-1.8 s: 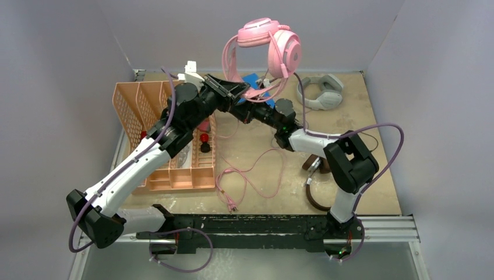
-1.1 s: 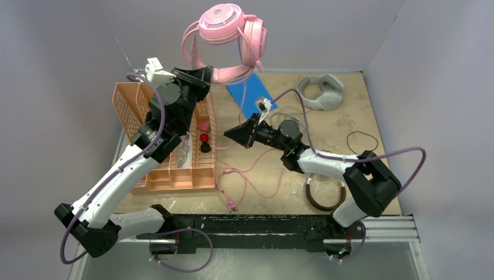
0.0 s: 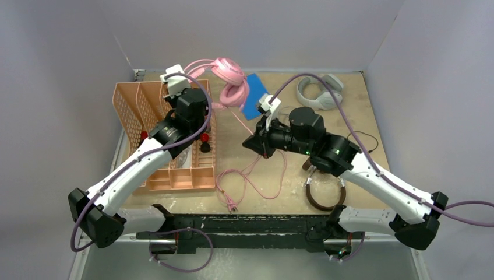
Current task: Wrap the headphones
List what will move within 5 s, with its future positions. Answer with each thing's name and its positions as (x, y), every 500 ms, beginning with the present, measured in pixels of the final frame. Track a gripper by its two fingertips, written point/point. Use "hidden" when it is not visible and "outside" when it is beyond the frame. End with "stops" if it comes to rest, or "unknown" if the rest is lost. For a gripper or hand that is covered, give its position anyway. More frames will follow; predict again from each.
pink wired headphones: (224, 82) (235, 113) (241, 137) (248, 146) (252, 148) (255, 129) (255, 91) (258, 71) (250, 62) (235, 60) (223, 72)
robot's left gripper: (180, 94)/(181, 93) (194, 106)/(196, 107) (205, 121)/(207, 121) (211, 128)/(213, 128) (218, 134)/(220, 134) (222, 123)/(224, 123) (221, 94)/(223, 93) (224, 78)/(225, 77) (215, 73)/(216, 72) (190, 71)/(192, 70) (175, 79)/(177, 78)
robot's right gripper: (242, 144)/(243, 144) (259, 128)/(259, 128) (267, 110)/(267, 109) (265, 99)/(266, 96) (257, 113)/(260, 109) (241, 116)/(248, 110) (238, 127)/(250, 119) (237, 135)/(242, 130) (238, 138)/(238, 138) (253, 159)/(253, 159) (256, 171)/(256, 171)

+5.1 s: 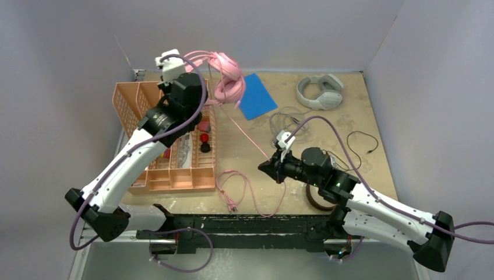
pink wired headphones: (220, 77) (233, 114) (243, 141) (249, 150) (254, 154) (255, 137) (254, 115) (255, 110) (255, 105) (248, 90) (238, 67)
robot's left gripper: (174, 86)/(176, 86) (191, 112)/(193, 112) (207, 127)/(209, 128) (213, 134)/(215, 135) (221, 135)/(223, 136) (223, 126)/(224, 126) (216, 117)/(218, 117) (217, 113)/(218, 113) (218, 111)/(220, 111) (209, 100)/(210, 100) (198, 81)/(200, 80)
robot's right gripper: (258, 167)/(258, 166) (262, 123)/(262, 123) (258, 105)/(258, 105) (259, 105)/(260, 103) (256, 110)/(258, 108) (247, 118)/(253, 112) (267, 133)/(282, 120) (258, 140)/(270, 129) (244, 142)/(254, 135) (255, 144)/(255, 144) (262, 155)/(262, 155)

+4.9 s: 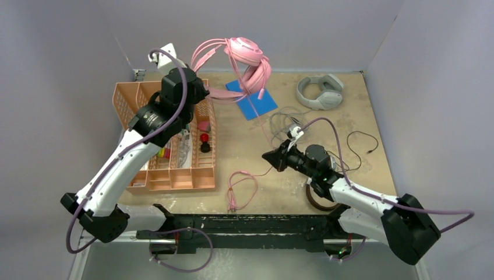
pink wired headphones: (239, 67) (231, 72) (235, 105) (247, 123) (253, 135) (257, 137) (258, 133) (259, 128) (260, 124) stops
robot's left gripper: (198, 81)/(200, 80) (184, 83)/(186, 82) (191, 105)/(193, 105) (205, 117)/(207, 118) (215, 124)/(217, 125) (220, 130)/(222, 131) (225, 137)/(227, 138) (225, 136)/(227, 136) (221, 123)/(223, 123) stops
robot's right gripper: (262, 155)/(262, 155) (258, 156)/(258, 156) (266, 132)/(266, 132) (266, 113)/(266, 113) (256, 106)/(257, 105) (268, 105)/(269, 104) (264, 109)/(267, 105) (261, 118)/(267, 112) (266, 133)/(278, 126) (255, 152)/(262, 145) (252, 158)/(258, 148)

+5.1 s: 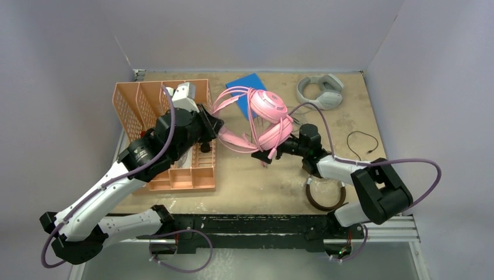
pink wired headphones: (259, 118) (264, 108) (268, 99) (269, 95) (271, 94) (274, 93) (277, 92) (276, 88) (269, 71) stops
robot's left gripper: (221, 121)/(222, 121) (225, 110)/(227, 109) (227, 104)/(229, 104) (229, 101)/(231, 101) (234, 100)/(236, 99) (235, 99)/(237, 99) (237, 98)/(239, 98) (237, 95)/(239, 94) (229, 79)/(231, 79) stops
robot's right gripper: (252, 154)/(259, 145) (263, 144)/(268, 140) (262, 141)/(265, 139) (259, 141)/(262, 138) (258, 135)/(261, 133) (253, 141)/(256, 140) (248, 136)/(249, 136) (244, 127)/(253, 126) (246, 130)/(257, 128) (256, 143)/(268, 136) (248, 136)/(256, 125)

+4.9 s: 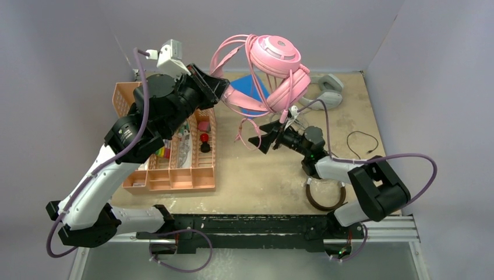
pink wired headphones: (267, 73) (272, 71) (274, 61) (265, 50) (252, 60) (248, 69) (213, 64) (232, 65) (252, 75) (253, 78) (254, 81)
robot's left gripper: (226, 81)/(228, 80) (232, 79)/(234, 78) (233, 67)/(234, 67) (219, 58)/(221, 57) (208, 72)/(210, 72) (208, 74)/(210, 74) (169, 78)/(170, 77) (187, 77)/(189, 76) (215, 88)/(217, 87) (209, 87)/(211, 86) (212, 89)/(214, 88)
robot's right gripper: (249, 138)/(258, 127) (247, 130)/(257, 120) (242, 116)/(256, 110) (244, 129)/(259, 125) (249, 125)/(260, 116) (260, 131)/(271, 123) (297, 129)/(308, 128) (274, 135)/(289, 129) (256, 141)/(267, 135) (249, 135)/(256, 132) (253, 135)/(254, 135)

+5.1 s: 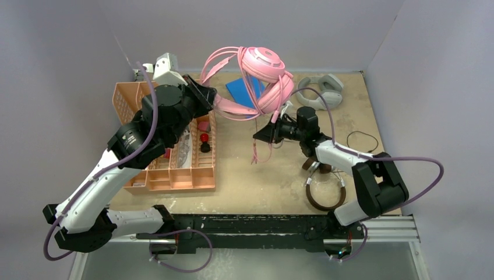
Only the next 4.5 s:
pink wired headphones: (254, 81) (250, 81) (223, 89) (189, 96) (191, 98) (222, 91) (231, 100) (234, 104) stops
robot's left gripper: (212, 89)/(214, 89) (209, 90)/(211, 89) (177, 101)/(179, 100) (143, 108)/(144, 107) (142, 110)/(144, 109) (184, 104)/(186, 103) (192, 110)/(194, 109) stops
robot's right gripper: (254, 135)/(255, 135) (255, 140)/(256, 139) (289, 135)/(290, 136) (306, 143)/(307, 145) (297, 148)/(300, 150) (253, 158)/(256, 157) (240, 152)/(251, 146) (236, 135)/(242, 129) (232, 145)/(236, 141) (230, 145)/(235, 140)

